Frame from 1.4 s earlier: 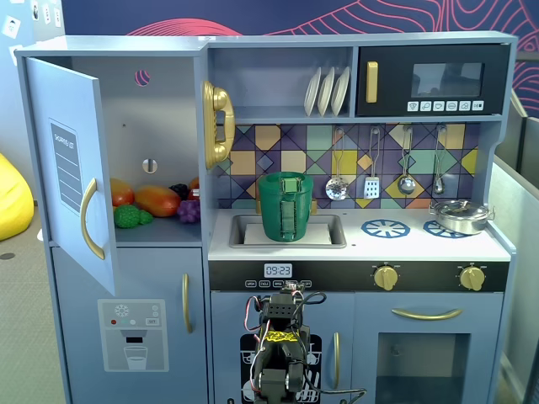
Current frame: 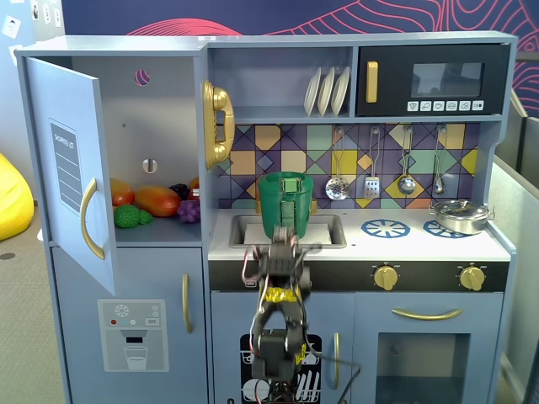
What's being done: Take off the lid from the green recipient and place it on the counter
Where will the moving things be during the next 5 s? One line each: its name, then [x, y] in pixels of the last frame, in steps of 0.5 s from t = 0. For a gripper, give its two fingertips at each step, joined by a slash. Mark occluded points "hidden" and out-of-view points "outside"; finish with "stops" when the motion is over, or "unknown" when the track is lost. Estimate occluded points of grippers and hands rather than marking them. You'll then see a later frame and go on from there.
green lid with knob: [286, 182] [286, 182] [286, 182] [286, 182] [285, 181] [302, 171] [361, 164] [387, 216] [386, 231] stops
black robot gripper: [282, 263]/[293, 263] [280, 216]/[300, 217] [282, 190]/[306, 191] [282, 184]/[304, 185] [280, 182]/[299, 182] [295, 172]/[311, 173] [347, 164]/[361, 166] [371, 214]/[385, 217] [369, 228]/[385, 232] [352, 220]/[370, 224] [302, 254]/[318, 256]

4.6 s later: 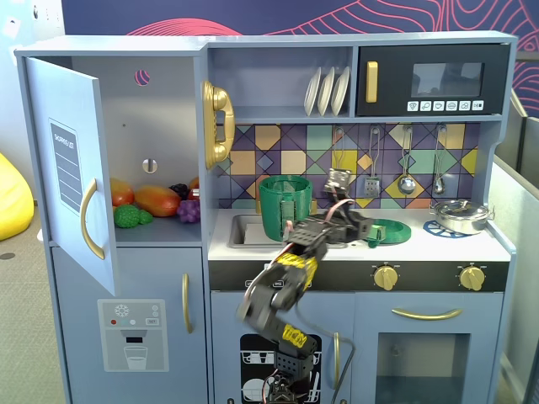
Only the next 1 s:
black robot gripper: [349, 218]/[366, 221] [291, 263]/[307, 265] [282, 316]/[295, 316]

